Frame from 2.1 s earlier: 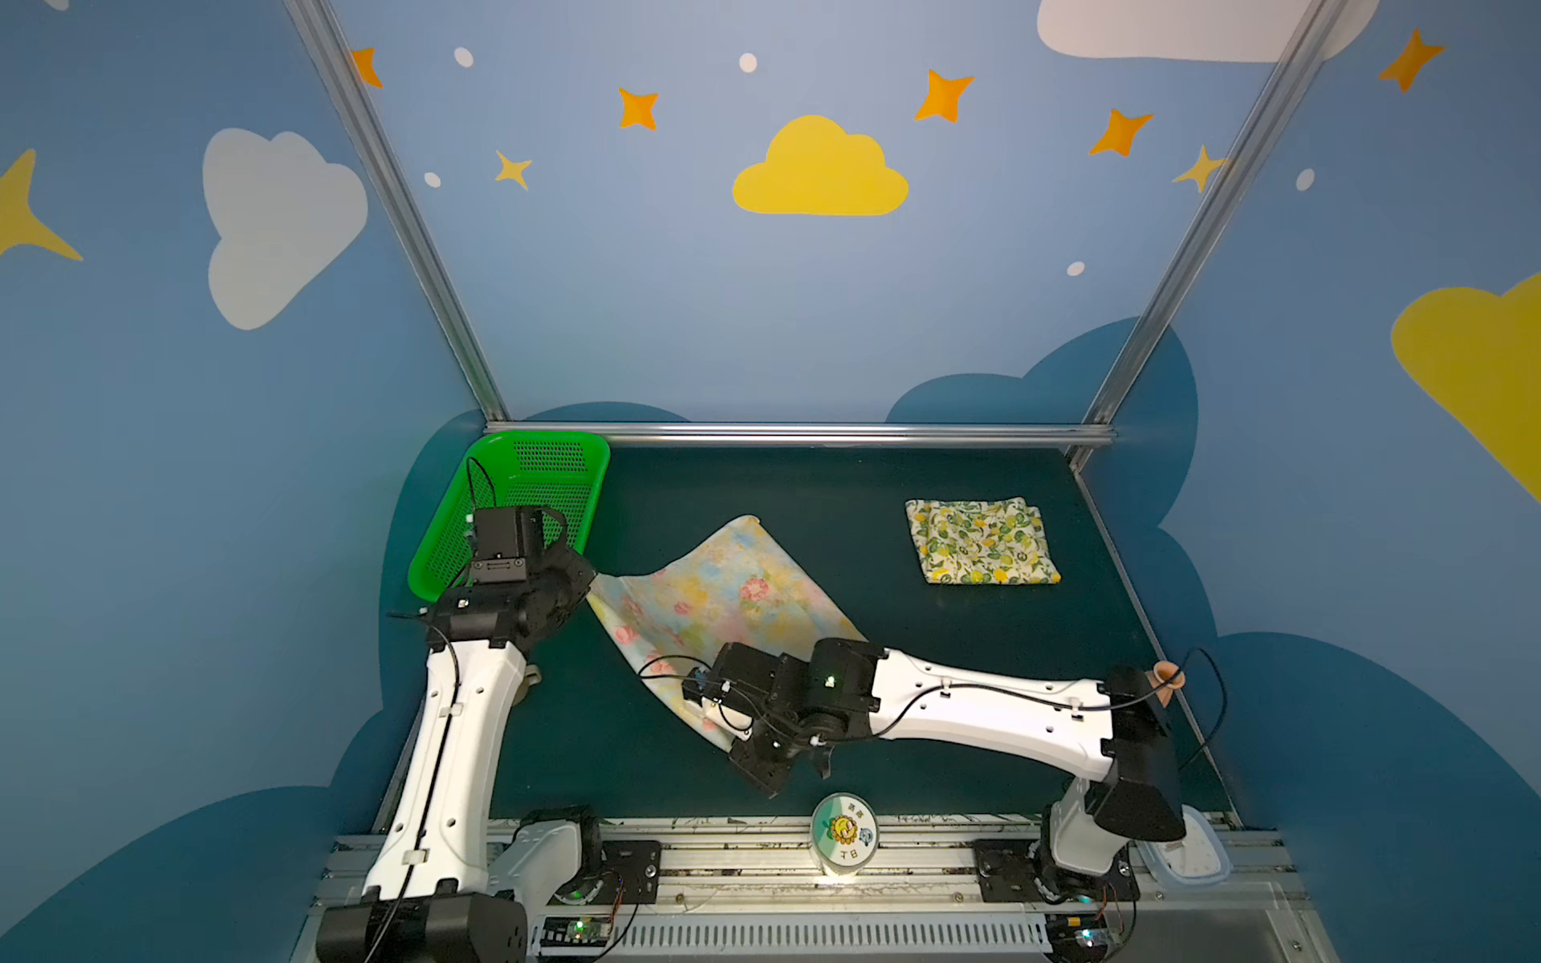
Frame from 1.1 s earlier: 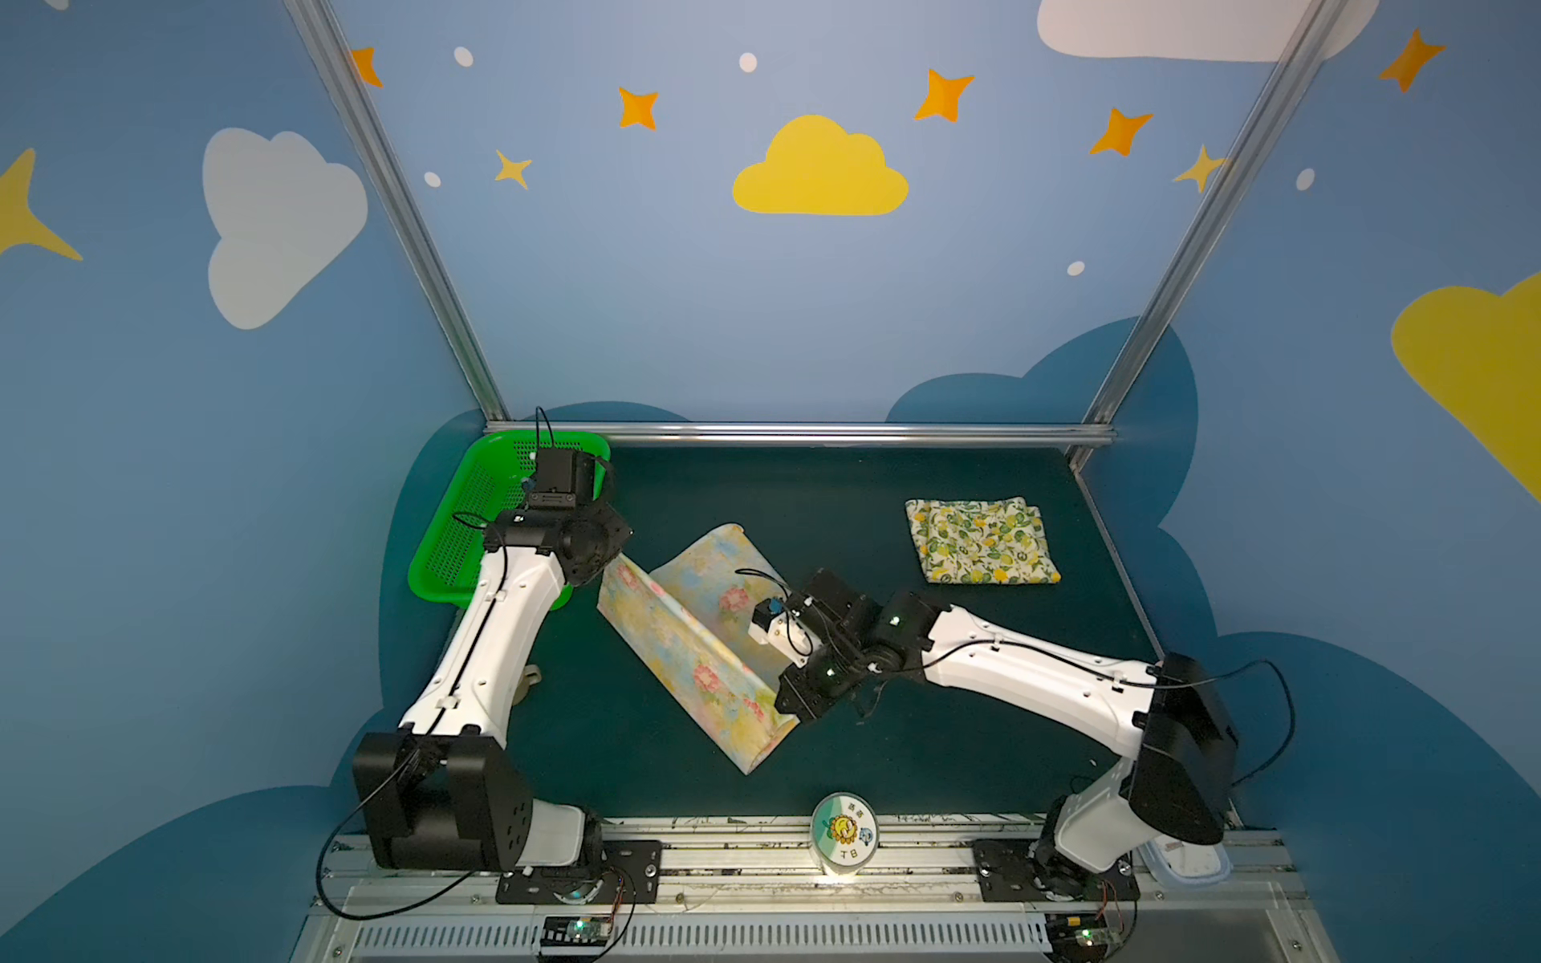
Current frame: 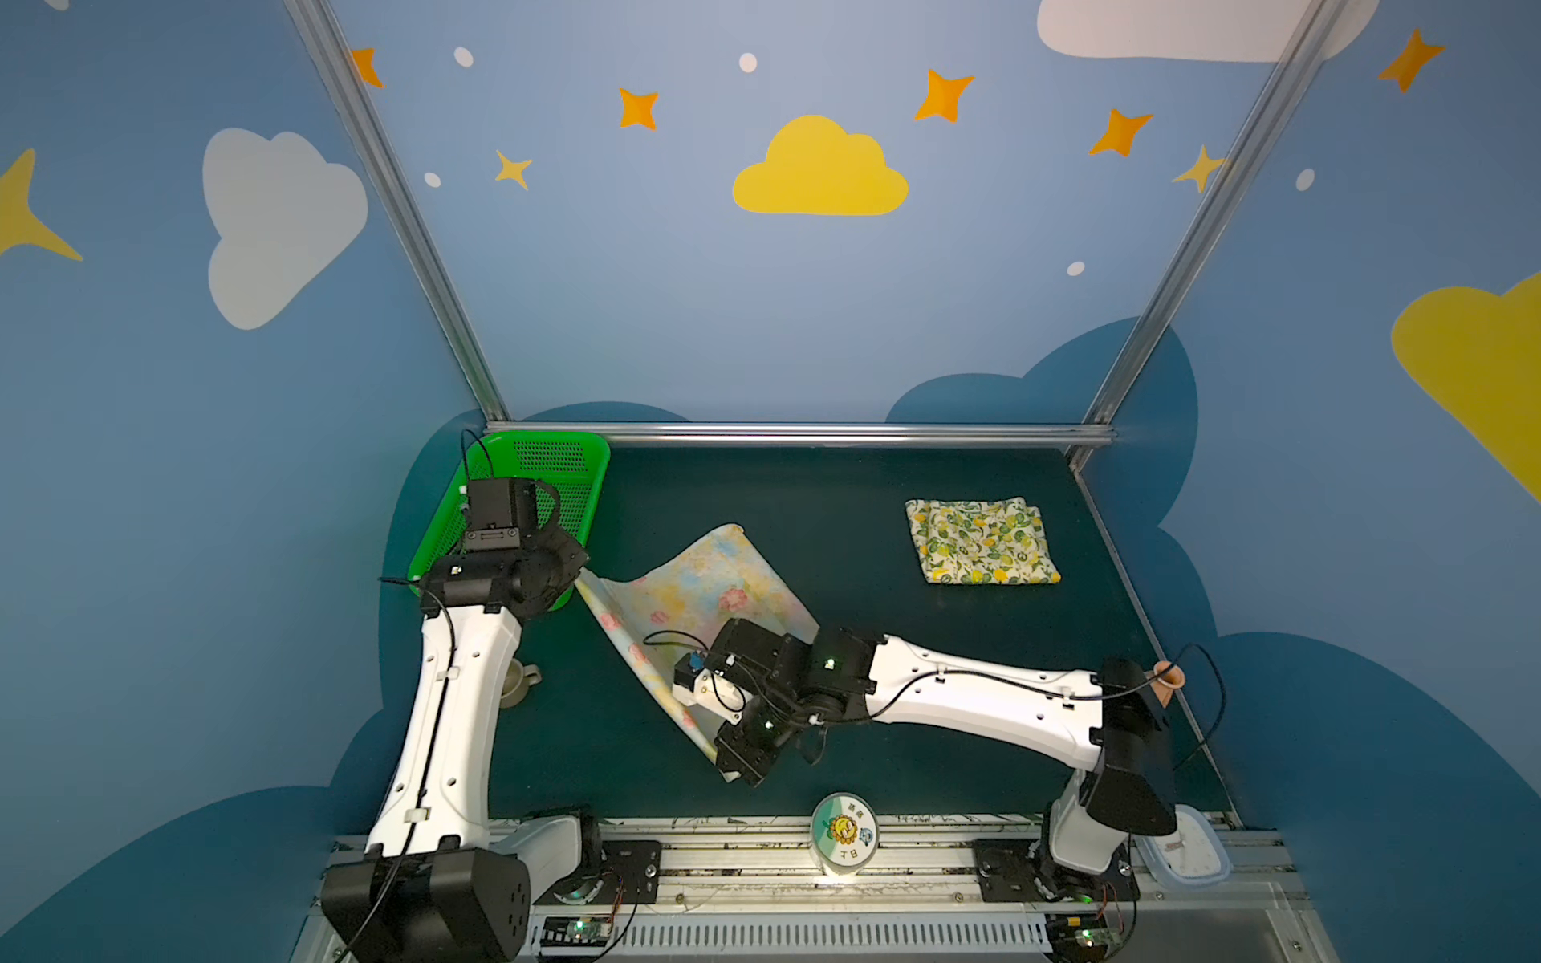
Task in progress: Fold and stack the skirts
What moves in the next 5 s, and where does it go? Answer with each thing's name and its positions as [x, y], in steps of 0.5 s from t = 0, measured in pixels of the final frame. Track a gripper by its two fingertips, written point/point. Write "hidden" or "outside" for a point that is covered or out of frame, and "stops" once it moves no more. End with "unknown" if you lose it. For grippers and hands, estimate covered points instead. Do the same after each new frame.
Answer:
robot's left gripper: [567, 563]/[567, 563] [567, 562]/[567, 562] [622, 530]/[622, 530] [691, 505]/[692, 505] [707, 507]/[707, 507] [715, 502]/[715, 502] [726, 504]/[726, 504] [729, 506]/[729, 506] stops
robot's right gripper: [716, 768]/[716, 768] [710, 770]/[710, 769] [757, 717]/[758, 717] [781, 680]/[782, 680] [795, 677]/[795, 677] [802, 673]/[802, 673] [808, 668]/[808, 668] [813, 671]/[813, 671] stops

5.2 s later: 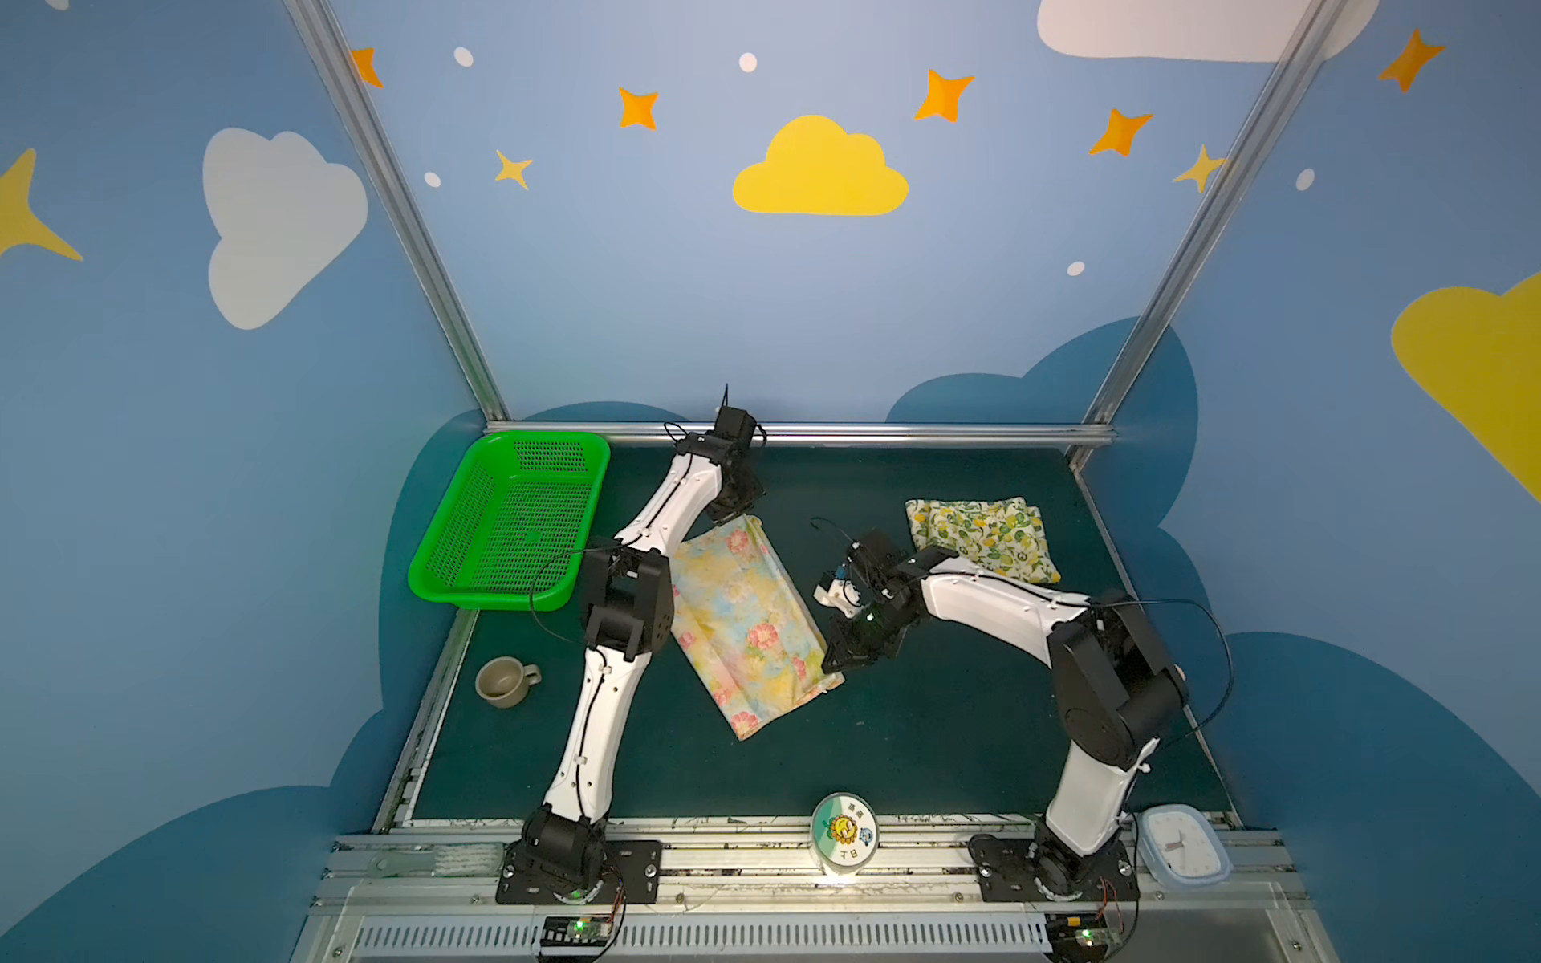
robot's left gripper: [742, 508]/[742, 508] [742, 515]/[742, 515] [743, 513]/[743, 513] [743, 512]/[748, 510] [737, 505]/[753, 497] [693, 516]/[700, 511] [703, 570]/[704, 569] [709, 600]/[709, 600] [712, 601]/[712, 601] [732, 626]/[732, 626] [718, 607]/[719, 607]
robot's right gripper: [823, 670]/[823, 670] [824, 672]/[824, 672] [828, 670]/[828, 670] [831, 671]/[831, 671] [834, 665]/[848, 666] [810, 674]/[810, 674] [811, 677]/[811, 677] [824, 667]/[824, 667] [834, 644]/[834, 644] [860, 612]/[860, 612] [848, 587]/[848, 587]

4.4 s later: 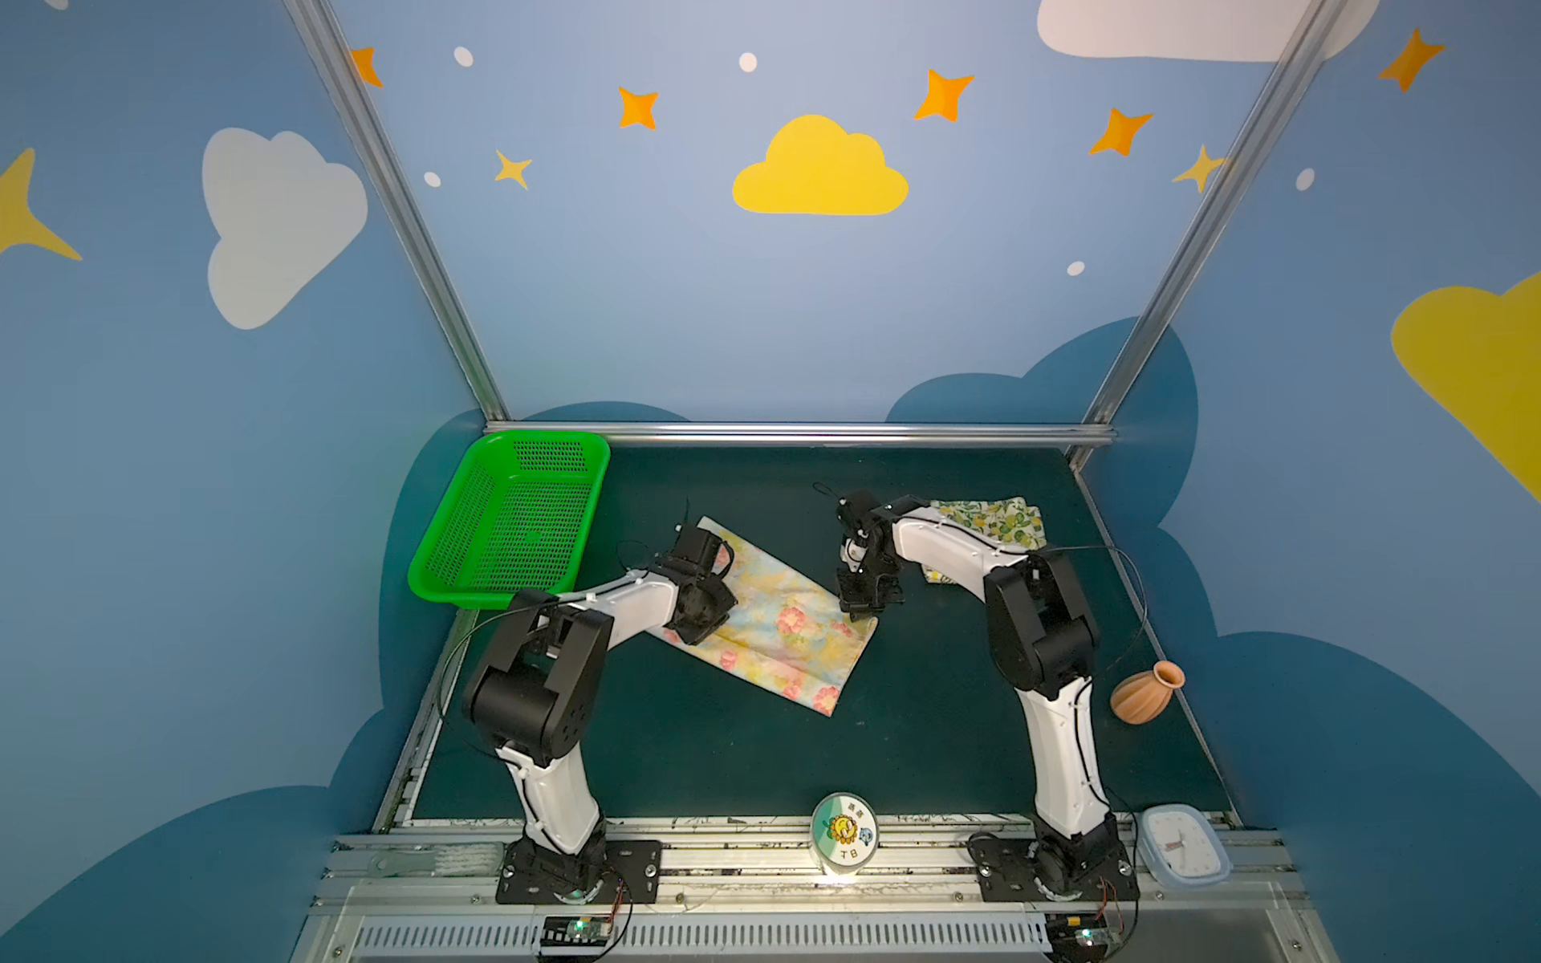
robot's left gripper: [725, 620]/[725, 620] [725, 618]/[726, 618] [690, 619]/[691, 619] [688, 643]/[688, 643] [691, 663]/[691, 663] [689, 681]/[689, 681] [694, 637]/[694, 637] [691, 657]/[691, 657] [684, 683]/[684, 683] [735, 618]/[737, 617] [819, 625]/[820, 625]
robot's right gripper: [853, 617]/[853, 617] [860, 585]/[860, 585] [830, 656]/[830, 656] [836, 682]/[836, 682] [850, 685]/[850, 685] [861, 675]/[861, 675] [863, 656]/[863, 656] [864, 673]/[864, 673] [873, 654]/[873, 654] [890, 638]/[905, 648] [889, 635]/[903, 647]

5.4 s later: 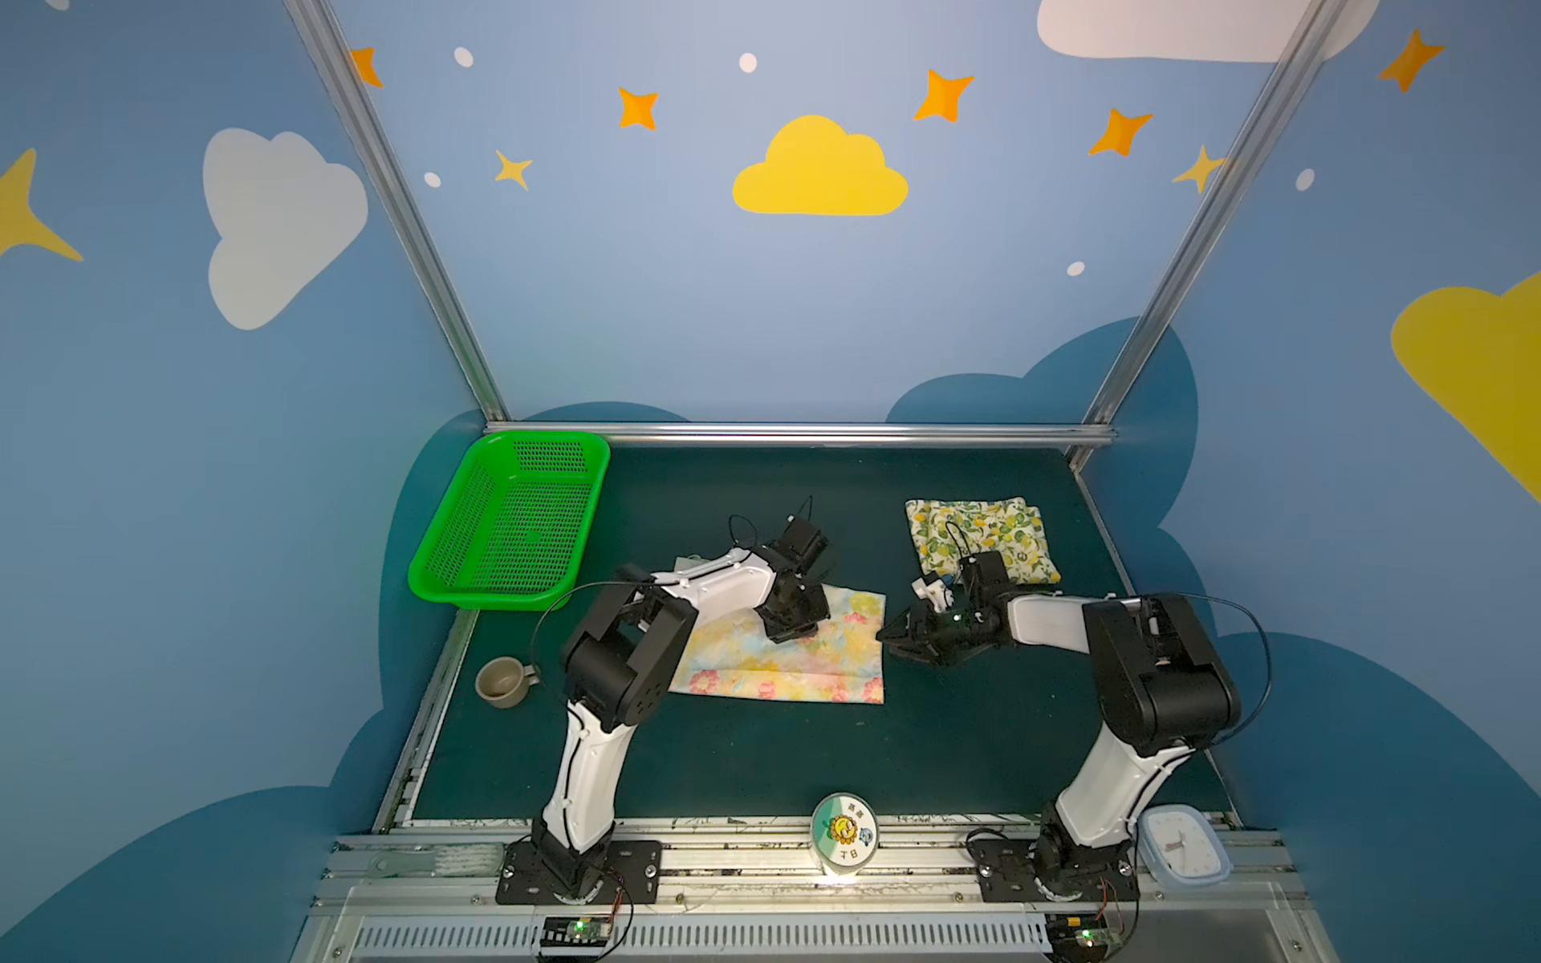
pastel floral skirt: [768, 636] [768, 636] [768, 636] [772, 636] [793, 636] [813, 641] [827, 649] [823, 651] [835, 640] stops
robot's left gripper: [816, 632]/[816, 632] [816, 632]/[816, 632] [816, 632]/[816, 632] [815, 632]/[816, 632] [755, 598]/[755, 598] [744, 633]/[744, 633] [764, 648]/[764, 648] [783, 646]/[783, 646] [789, 645]/[789, 645] [798, 646]/[798, 646] [809, 646]/[809, 646]
robot's right gripper: [877, 637]/[889, 649] [861, 632]/[871, 644] [846, 633]/[855, 642] [848, 642]/[848, 642] [861, 621]/[862, 621] [893, 609]/[894, 609] [890, 619]/[891, 619] [866, 636]/[868, 636] [868, 586]/[869, 585] [861, 589]/[861, 589] [838, 611]/[839, 611]

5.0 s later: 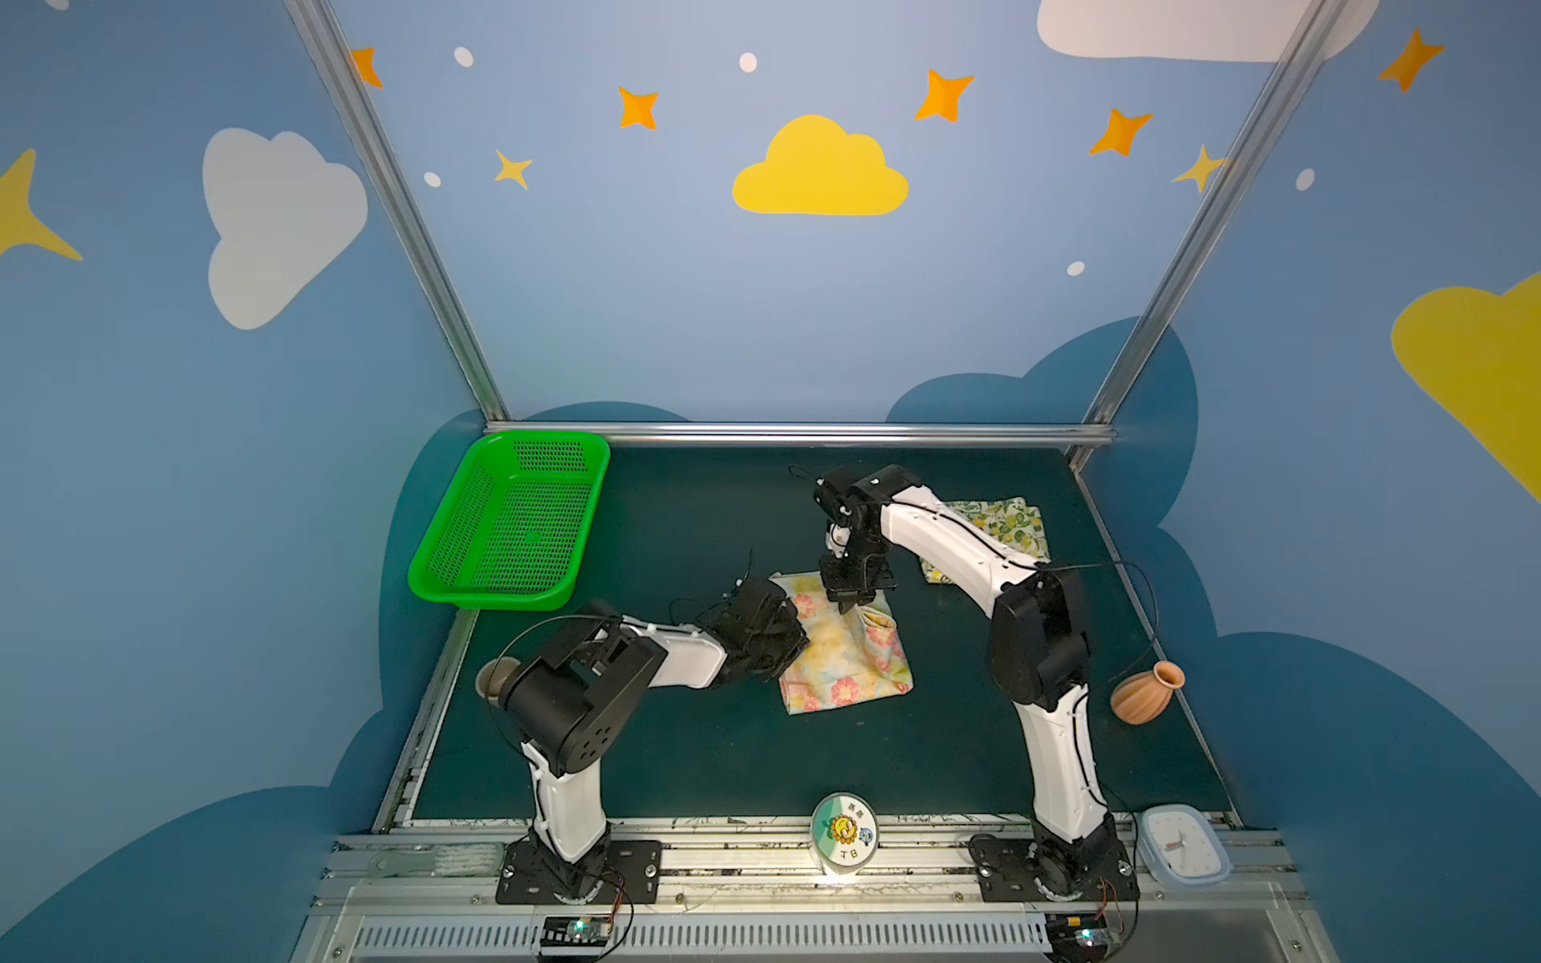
robot's left gripper: [809, 646]/[809, 646] [804, 651]/[804, 650] [796, 657]/[796, 657] [813, 664]/[813, 664] [819, 669]/[819, 669] [792, 650]/[792, 650] [784, 667]/[784, 667] stops
robot's right gripper: [838, 611]/[839, 611] [829, 620]/[831, 620] [827, 619]/[828, 619] [822, 615]/[822, 615] [821, 606]/[822, 606] [835, 610]/[836, 610] [833, 615]/[834, 615] [821, 623]/[822, 622] [815, 639]/[816, 639] stops

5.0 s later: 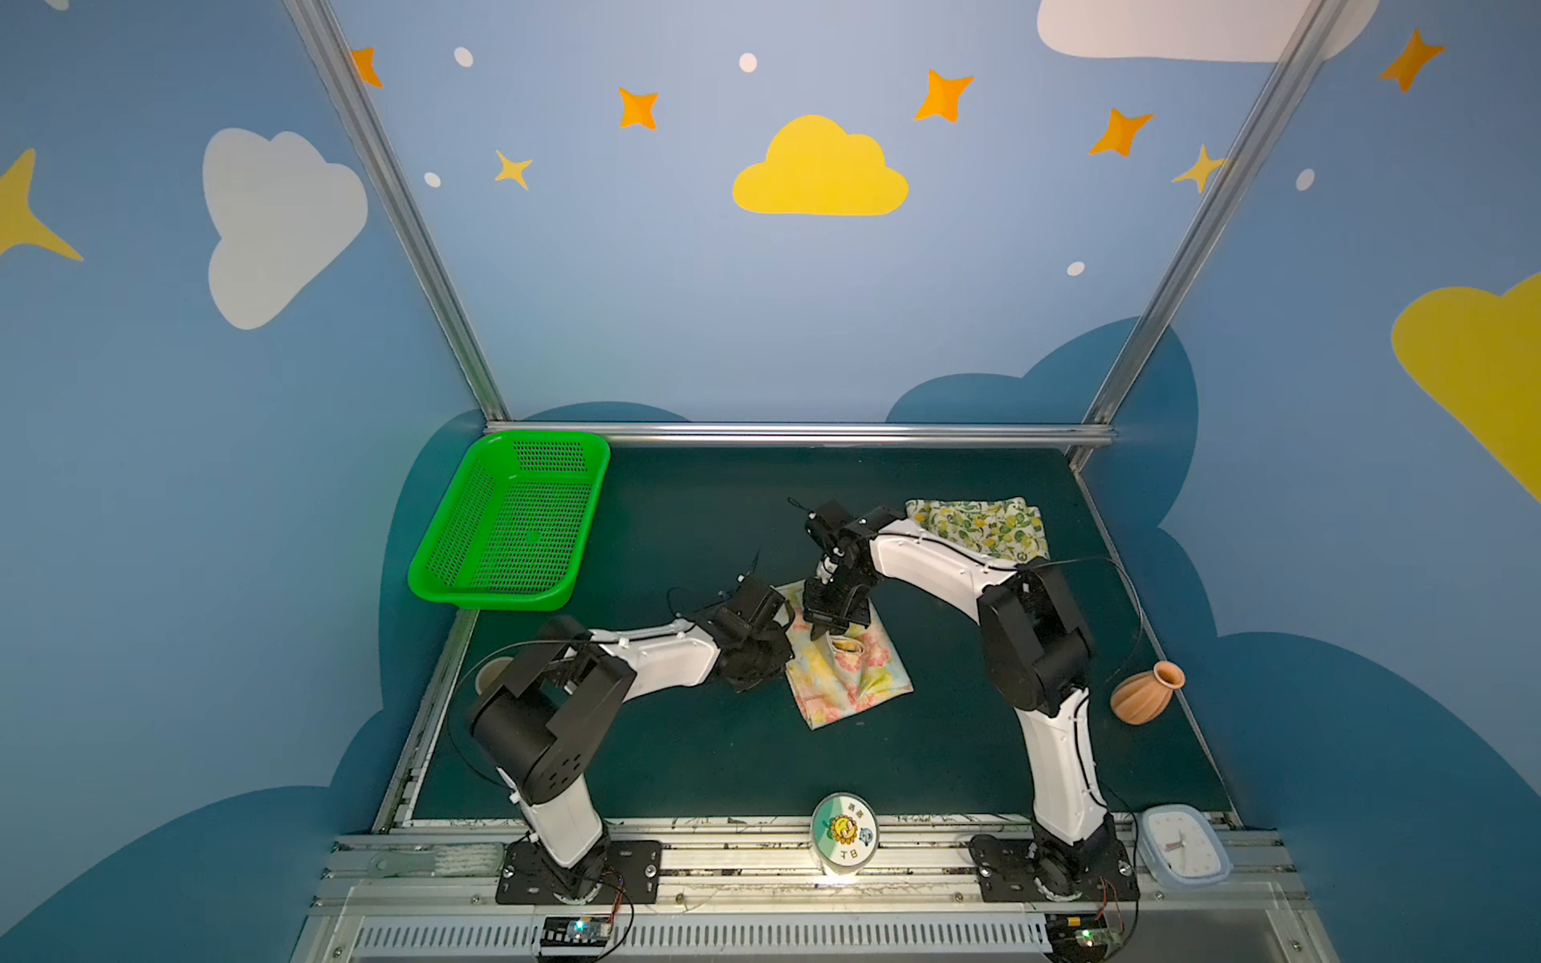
pastel floral skirt: [840, 650] [838, 650] [836, 650] [836, 650] [836, 650] [836, 650] [836, 650] [836, 649] [837, 647] [827, 644] [809, 648]
robot's left gripper: [787, 666]/[787, 666] [786, 668]/[786, 668] [771, 646]/[771, 646] [749, 645]/[749, 645] [761, 631]/[761, 630] [808, 605]/[808, 605] [803, 602]/[803, 602] [810, 593]/[810, 593] [814, 633]/[814, 633] [829, 606]/[830, 606] [814, 577]/[814, 577]
robot's right gripper: [811, 637]/[812, 637] [812, 632]/[813, 632] [799, 631]/[819, 637] [792, 624]/[818, 633] [798, 629]/[819, 636] [809, 665]/[810, 665] [804, 695]/[804, 695] [822, 665]/[822, 665] [871, 637]/[871, 637] [852, 685]/[852, 685] [822, 641]/[822, 641]

